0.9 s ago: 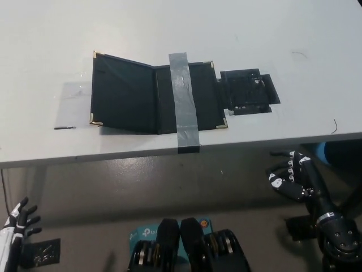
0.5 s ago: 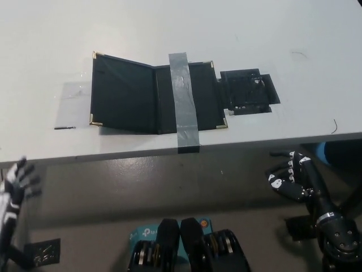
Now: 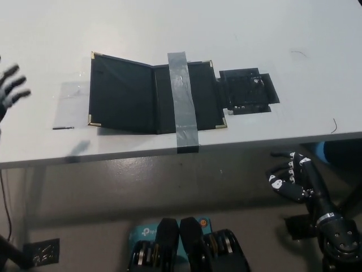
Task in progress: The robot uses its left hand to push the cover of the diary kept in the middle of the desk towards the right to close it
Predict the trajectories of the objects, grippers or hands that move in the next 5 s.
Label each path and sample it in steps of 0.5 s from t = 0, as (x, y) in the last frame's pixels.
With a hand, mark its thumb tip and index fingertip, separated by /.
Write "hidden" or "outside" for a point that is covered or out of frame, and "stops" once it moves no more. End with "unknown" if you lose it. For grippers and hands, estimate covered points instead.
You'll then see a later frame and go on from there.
black diary with gold corners: (157, 95) (157, 95) (157, 95) (157, 95) (161, 95) (179, 94) (188, 95) stops
left robot hand: (0, 67)/(0, 57) (0, 80)/(13, 79) (9, 89)/(42, 93) (28, 96)/(64, 102) (54, 95)/(89, 102) (116, 83)/(148, 94) (179, 114)/(189, 90) (226, 121)/(210, 95) (250, 128)/(227, 102) (255, 172)/(239, 120) (151, 213)/(139, 164)
right robot hand: (268, 173)/(270, 154) (268, 173)/(270, 155) (268, 172)/(270, 154) (267, 169)/(269, 151) (267, 168)/(269, 150) (265, 167)/(266, 148) (266, 173)/(265, 155) (265, 179)/(264, 161) (264, 182)/(264, 164) (265, 182)/(264, 165) (266, 181)/(266, 163)

